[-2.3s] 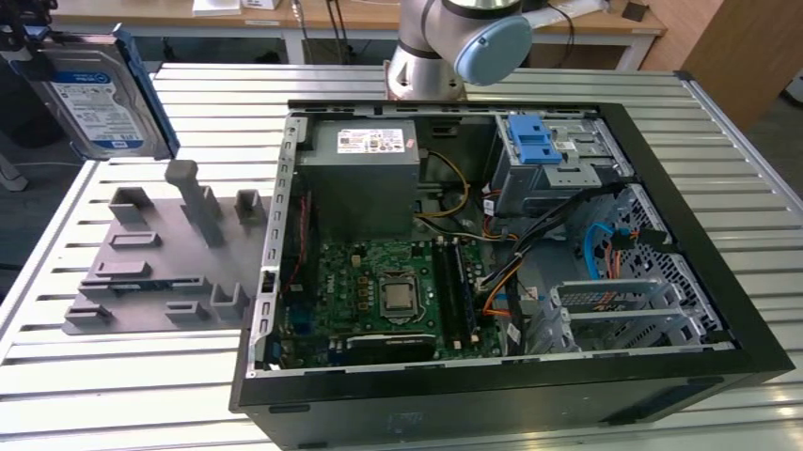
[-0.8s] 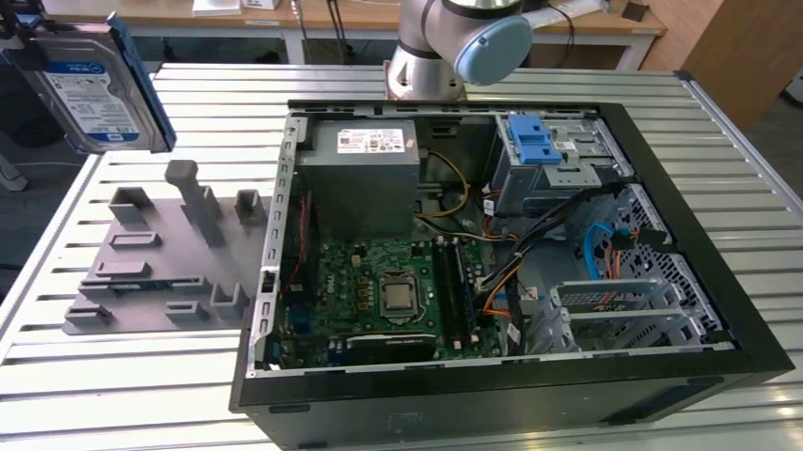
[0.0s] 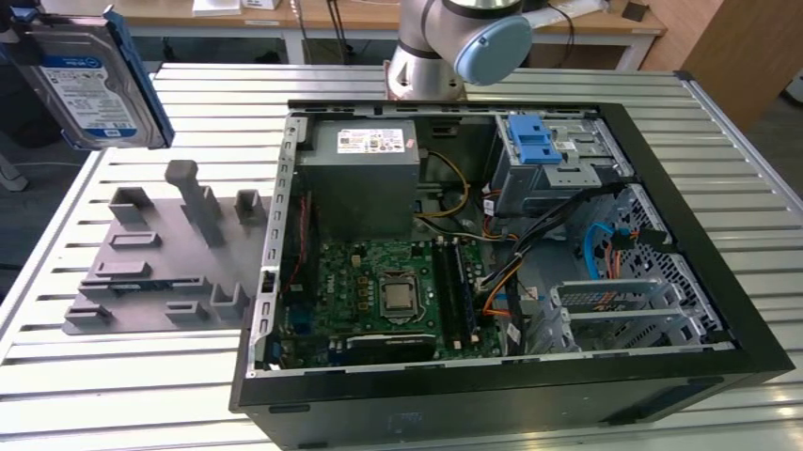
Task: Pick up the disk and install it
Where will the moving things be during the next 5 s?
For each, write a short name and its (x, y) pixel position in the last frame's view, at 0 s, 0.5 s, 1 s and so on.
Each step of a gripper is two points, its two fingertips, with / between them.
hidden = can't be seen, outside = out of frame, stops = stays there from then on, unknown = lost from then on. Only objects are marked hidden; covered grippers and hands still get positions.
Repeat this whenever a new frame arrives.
hard drive in blue caddy: (90, 80) (88, 76) (86, 72) (83, 68) (81, 64) (79, 60) (77, 55) (75, 50) (72, 44) (69, 39) (66, 33)
gripper: (50, 52)/(36, 66) (47, 48)/(34, 62) (45, 44)/(31, 58) (41, 38)/(26, 52) (36, 31)/(22, 45) (33, 27)/(19, 41) (31, 22)/(16, 36) (27, 17)/(12, 30) (22, 10)/(7, 23) (17, 2)/(1, 15) outside

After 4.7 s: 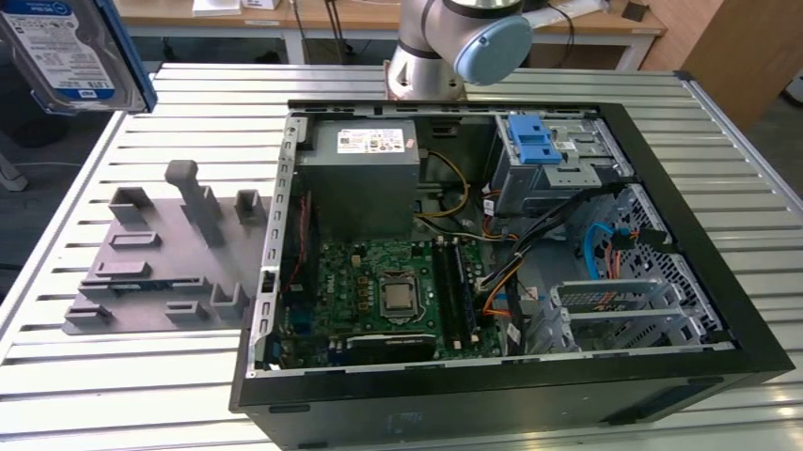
hard drive in blue caddy: (68, 36) (64, 30) (61, 24) (58, 18) (57, 14) (55, 15) (52, 19) (49, 21) (49, 22) (51, 23) (58, 23)

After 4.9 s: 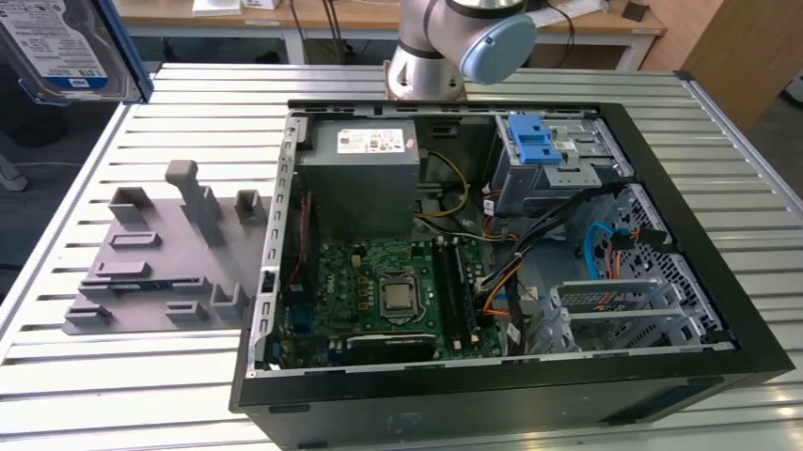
hard drive in blue caddy: (56, 23) (65, 23) (70, 26) (72, 30) (77, 34) (88, 38) (102, 38) (115, 40) (124, 43) (128, 46) (135, 50)
gripper: outside outside outside outside outside outside/(7, 7) outside/(23, 8) outside/(40, 10) outside/(51, 11) outside/(56, 14) (74, 1)/(59, 18)

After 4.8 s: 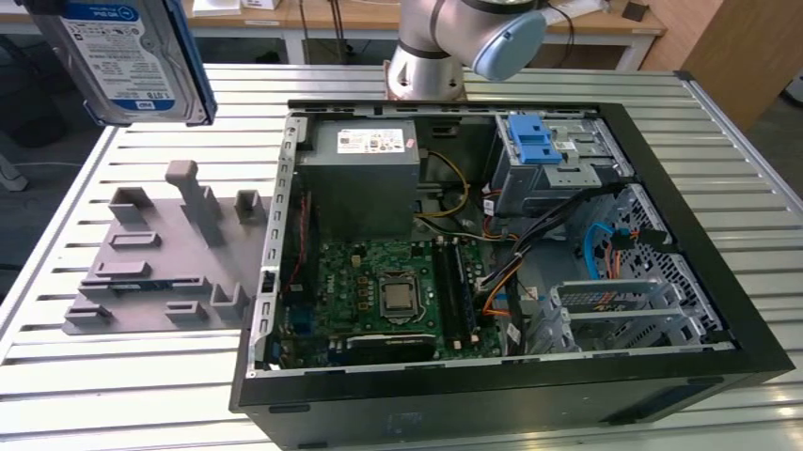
hard drive in blue caddy: (130, 49) (142, 52) (154, 54) (165, 57) (177, 60) (189, 62) (200, 65) (211, 68) (226, 70) (244, 71) (260, 72)
gripper: (73, 0)/(58, 17) (79, 3)/(64, 20) (90, 5)/(76, 22) (105, 7)/(91, 24) (117, 9)/(104, 26) (127, 12)/(115, 29) (138, 15)/(126, 32) (151, 17)/(140, 35) (172, 20)/(162, 38) (192, 21)/(183, 39) (214, 22)/(206, 40)

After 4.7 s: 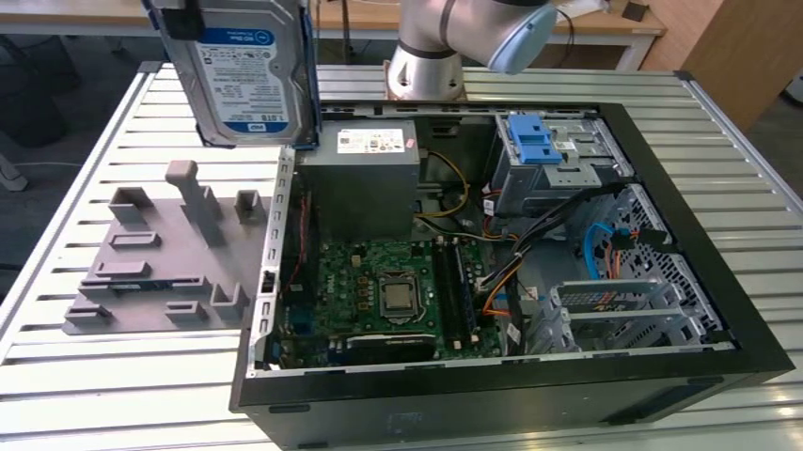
hard drive in blue caddy: (251, 71) (266, 73) (282, 74) (297, 75) (311, 77) (316, 80) (321, 84) (327, 87) (340, 88) (353, 89) (365, 91)
gripper: (201, 22)/(193, 40) (222, 22)/(215, 40) (241, 23)/(235, 41) (256, 25)/(251, 43) (268, 27)/(263, 46) (274, 30)/(270, 49) (277, 34)/(272, 54) (289, 39)/(285, 58) (307, 42)/(304, 61) (322, 43)/(320, 63) (329, 44)/(328, 64)

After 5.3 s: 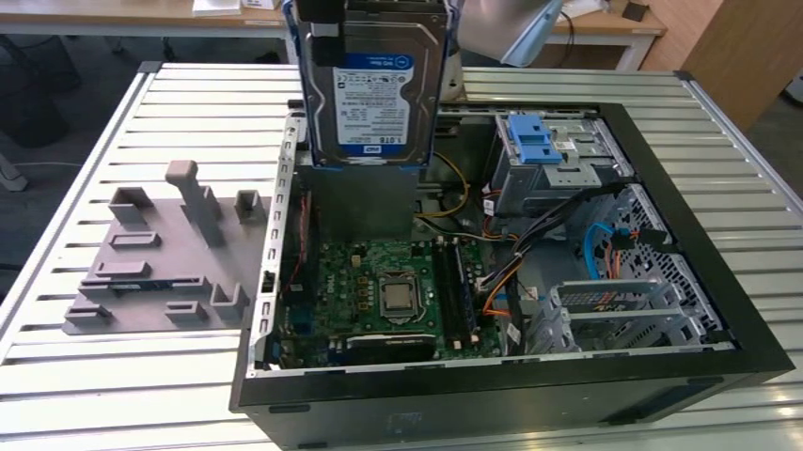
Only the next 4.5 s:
hard drive in blue caddy: (373, 91) (386, 92) (400, 94) (414, 94) (428, 95) (443, 95) (462, 96) (473, 98) (479, 101) (480, 107)
gripper: (334, 45)/(332, 65) (347, 45)/(347, 65) (361, 46)/(361, 66) (375, 46)/(375, 66) (389, 47)/(391, 67) (405, 48)/(407, 67) (422, 49)/(425, 68) (437, 51)/(441, 70) (439, 53)/(443, 73) (440, 60)/(444, 80)

